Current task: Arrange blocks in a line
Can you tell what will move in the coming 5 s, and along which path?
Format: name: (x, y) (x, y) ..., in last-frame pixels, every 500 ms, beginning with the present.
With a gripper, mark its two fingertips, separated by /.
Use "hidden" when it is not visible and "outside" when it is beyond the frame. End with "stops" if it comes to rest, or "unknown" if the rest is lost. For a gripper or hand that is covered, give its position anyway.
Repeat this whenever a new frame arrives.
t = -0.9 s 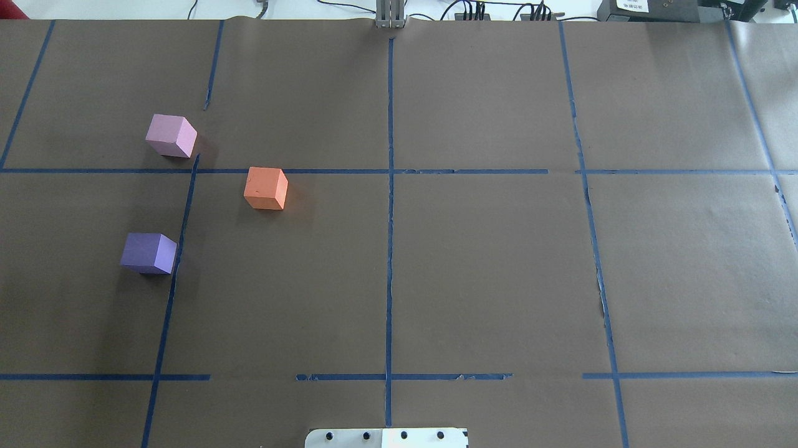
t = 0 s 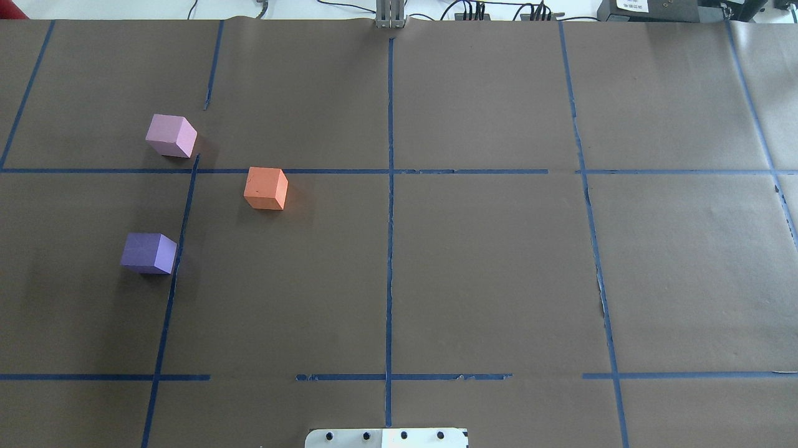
orange cube: (266, 188) (266, 188) (266, 188) (266, 188) (266, 188) (264, 188) (227, 184) (164, 183) (160, 186) stops
robot's left gripper: outside (0, 132)/(43, 136) (159, 133)/(203, 134) (226, 164)/(270, 163) (241, 183)/(285, 183) (244, 194)/(283, 194) (222, 188)/(248, 188) (152, 188)/(179, 187) (144, 191)/(173, 190) (120, 170)/(165, 168) (28, 131)/(77, 131)

